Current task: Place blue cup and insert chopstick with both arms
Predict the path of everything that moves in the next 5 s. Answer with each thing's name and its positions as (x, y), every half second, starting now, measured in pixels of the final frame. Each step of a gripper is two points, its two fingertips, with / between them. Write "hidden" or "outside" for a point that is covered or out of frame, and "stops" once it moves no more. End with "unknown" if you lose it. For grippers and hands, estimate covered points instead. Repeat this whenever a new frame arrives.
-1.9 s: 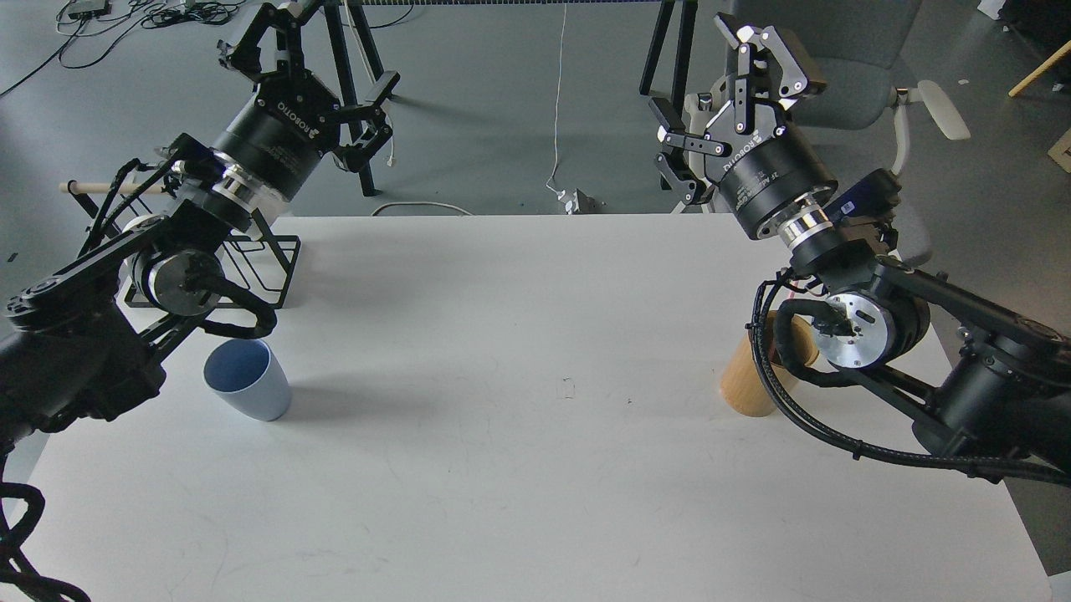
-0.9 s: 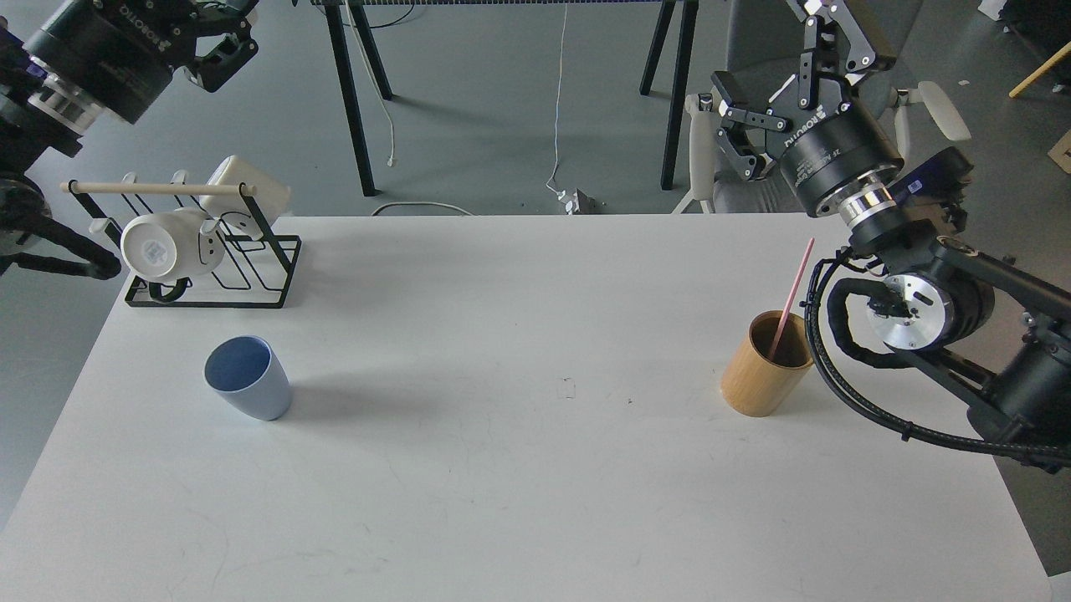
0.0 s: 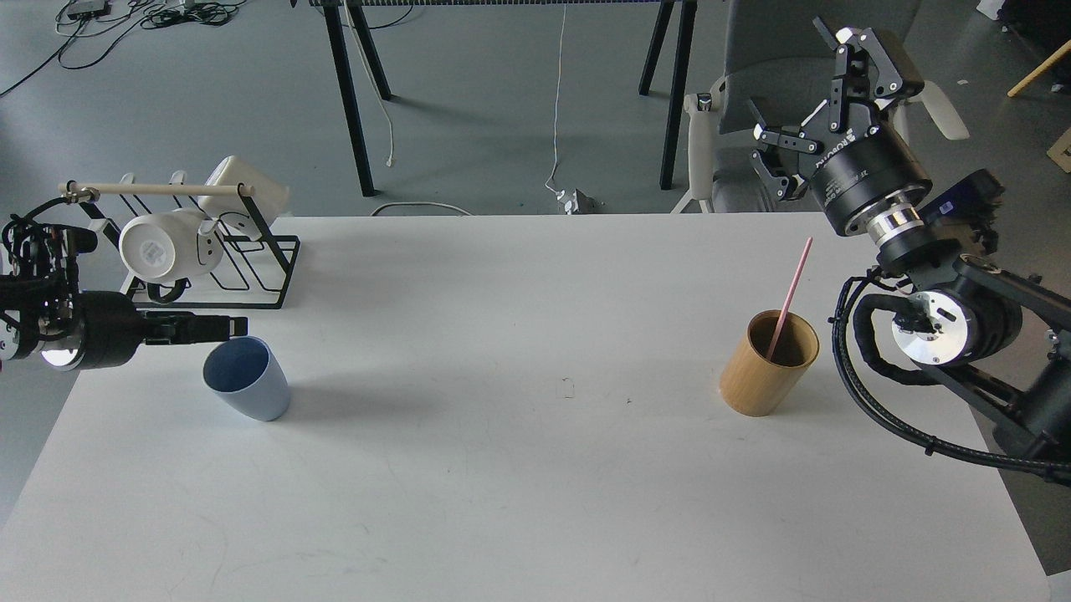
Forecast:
blue cup: (248, 378) (248, 378) (248, 378) (294, 344) (375, 290) (477, 268) (538, 335) (542, 348) (544, 361) stops
robot's left gripper: (236, 325)/(181, 323) (220, 354)/(163, 352) (218, 359)/(187, 359) (215, 343)/(215, 343) (260, 303)/(260, 303) (457, 241)/(456, 241) (531, 312)/(531, 311) (527, 314)/(525, 312) (531, 331)/(524, 324) (527, 309)/(483, 282) (490, 124)/(465, 164)
robot's right gripper: (819, 17)/(755, 94) (819, 24)/(756, 99) (823, 38)/(761, 112) (827, 43)/(765, 116) (836, 42)/(774, 114) outside/(915, 38) outside/(935, 47) outside/(934, 54) outside/(930, 58) outside/(929, 58) outside/(991, 18)

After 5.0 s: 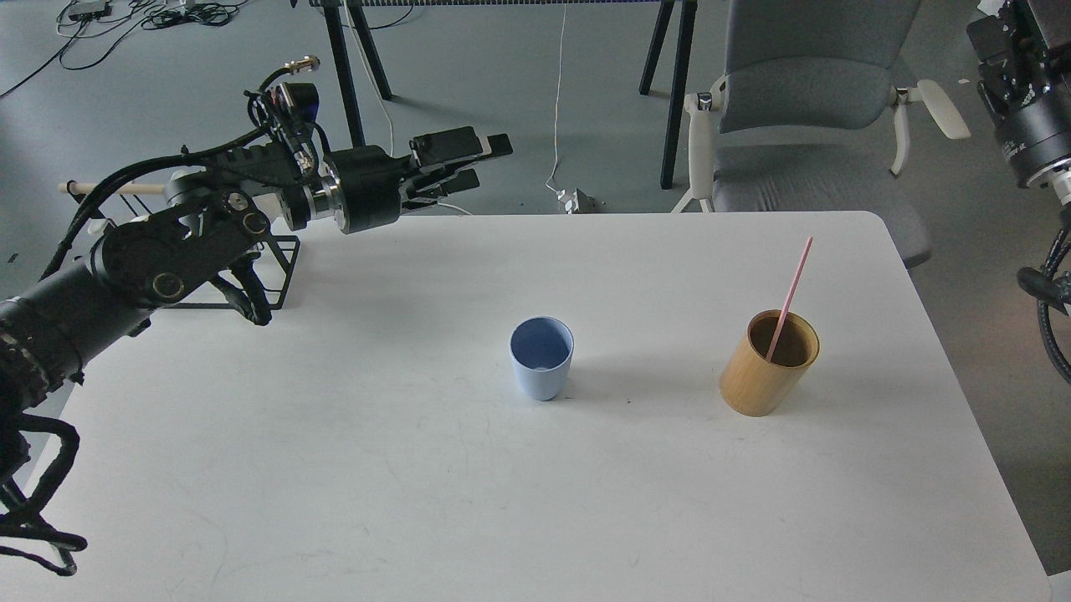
pink chopstick: (783, 318) (783, 318) (782, 318) (779, 318) (776, 317) (796, 291) (827, 203) (647, 197) (583, 217) (564, 246) (550, 279)
robot's left gripper: (484, 115)/(462, 158) outside outside/(330, 23) outside/(327, 33) outside/(325, 34) outside/(323, 41) (242, 8)/(308, 77) (215, 139)/(271, 195) stops
robot's right gripper: outside/(992, 21) (857, 207)/(904, 210) (779, 270)/(816, 272) (773, 263)/(788, 264) (778, 262)/(781, 262) (800, 249)/(800, 249) (898, 101)/(898, 101) (663, 104)/(663, 104) (564, 179)/(565, 179) (543, 190)/(543, 190) (537, 225)/(537, 225)

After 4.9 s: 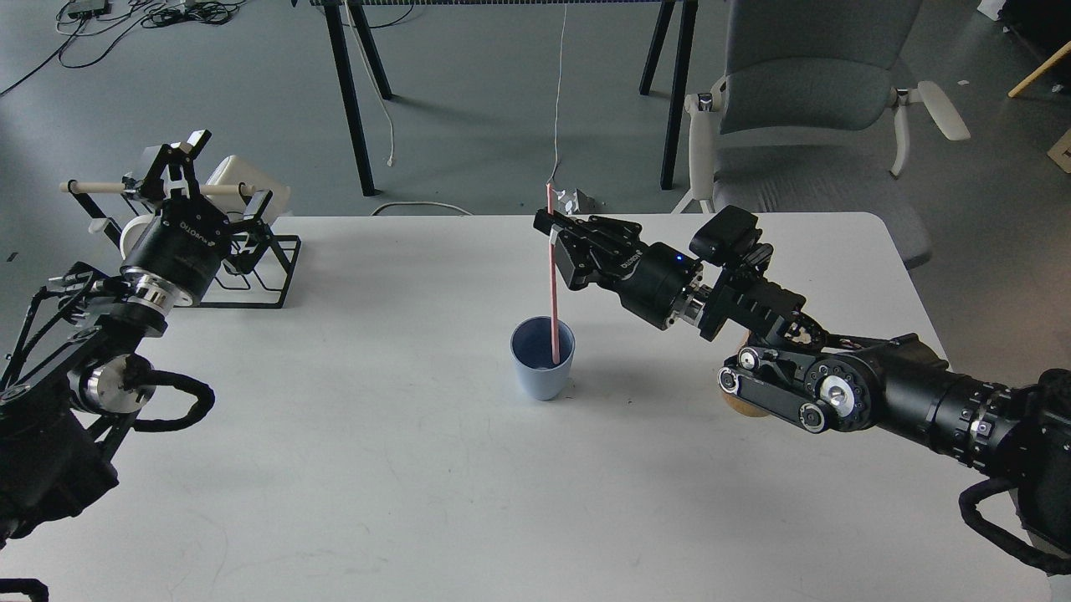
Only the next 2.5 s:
pink chopstick: (552, 274) (538, 298) (525, 321) stops
robot's left gripper: (212, 140)/(269, 195) (213, 140)/(269, 195) (212, 139)/(268, 195) (205, 55)/(270, 117) (206, 33)/(273, 97) (204, 30)/(272, 94)
robot's right gripper: (538, 217)/(538, 217) (524, 259)/(550, 243) (512, 206)/(550, 190) outside/(752, 16) (822, 0)/(752, 77) outside/(747, 51)

